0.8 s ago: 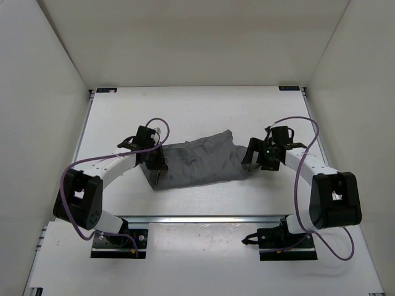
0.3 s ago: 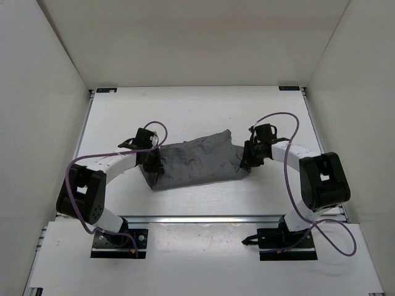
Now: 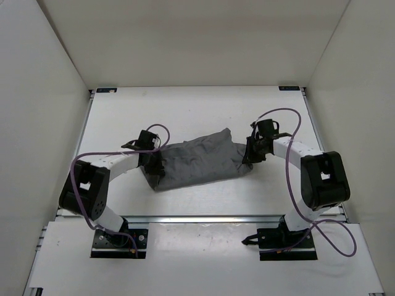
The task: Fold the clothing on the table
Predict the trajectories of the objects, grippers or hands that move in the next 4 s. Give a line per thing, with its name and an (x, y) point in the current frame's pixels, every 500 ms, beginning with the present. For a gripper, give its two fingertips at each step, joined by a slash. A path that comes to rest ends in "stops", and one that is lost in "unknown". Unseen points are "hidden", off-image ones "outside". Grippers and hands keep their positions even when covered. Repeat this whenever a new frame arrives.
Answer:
grey garment: (197, 162) (200, 156) (202, 156) (204, 158) (203, 158) stops
robot's left gripper: (164, 174)/(165, 173) (189, 167)/(189, 167) (196, 165)/(196, 164) (194, 165)/(194, 165) (184, 158)/(186, 157) (189, 141)/(192, 140) (186, 179)/(186, 179) (171, 139)/(186, 136) (141, 151)/(162, 151)
robot's right gripper: (244, 161)/(244, 161) (216, 136)/(216, 136) (196, 156)/(196, 156) (183, 163)/(187, 162) (209, 118)/(214, 117) (218, 157)/(218, 157) (213, 163)/(213, 163) (224, 132)/(232, 132) (239, 148)/(258, 149)

